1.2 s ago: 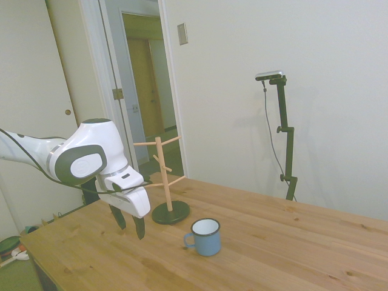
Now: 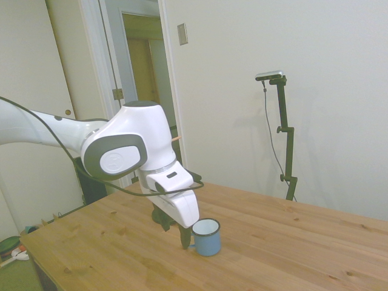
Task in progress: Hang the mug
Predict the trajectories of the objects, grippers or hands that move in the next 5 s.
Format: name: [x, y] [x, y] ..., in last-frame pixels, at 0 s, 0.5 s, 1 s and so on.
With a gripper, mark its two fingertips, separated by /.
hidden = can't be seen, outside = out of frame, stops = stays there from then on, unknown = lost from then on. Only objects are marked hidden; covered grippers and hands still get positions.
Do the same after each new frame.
blue enamel mug: [205, 238] [205, 238] [205, 238] [205, 238] [205, 238] [205, 238] [205, 238] [204, 238] [202, 237] [201, 234] [197, 216]
gripper: [186, 244]/[168, 228] [221, 246]/[200, 229] [240, 247]/[217, 231] [236, 240]/[214, 226] [232, 243]/[211, 229] [226, 240]/[206, 228] [220, 244]/[202, 231] [218, 244]/[204, 235] [215, 241]/[208, 236] [212, 239]/[212, 239] [207, 217]/[207, 217]

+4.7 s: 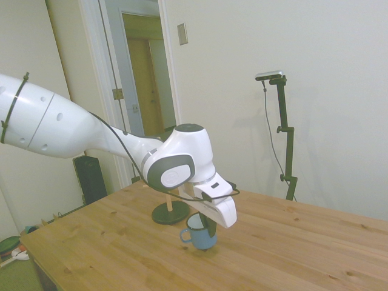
blue enamel mug: [201, 232] [195, 205] [195, 185] [197, 171] [193, 164] [189, 164] [185, 164] [182, 165] [181, 164] [167, 176] [159, 185]
gripper: [211, 233]/[211, 233] [205, 207]/[205, 207] [206, 183]/[206, 183] [208, 169]/[208, 169] [204, 163]/[204, 163] [200, 163]/[200, 163] [195, 163]/[195, 163] [192, 164]/[192, 164] [191, 163]/[191, 163] [191, 163]/[191, 163] [192, 163]/[187, 161]

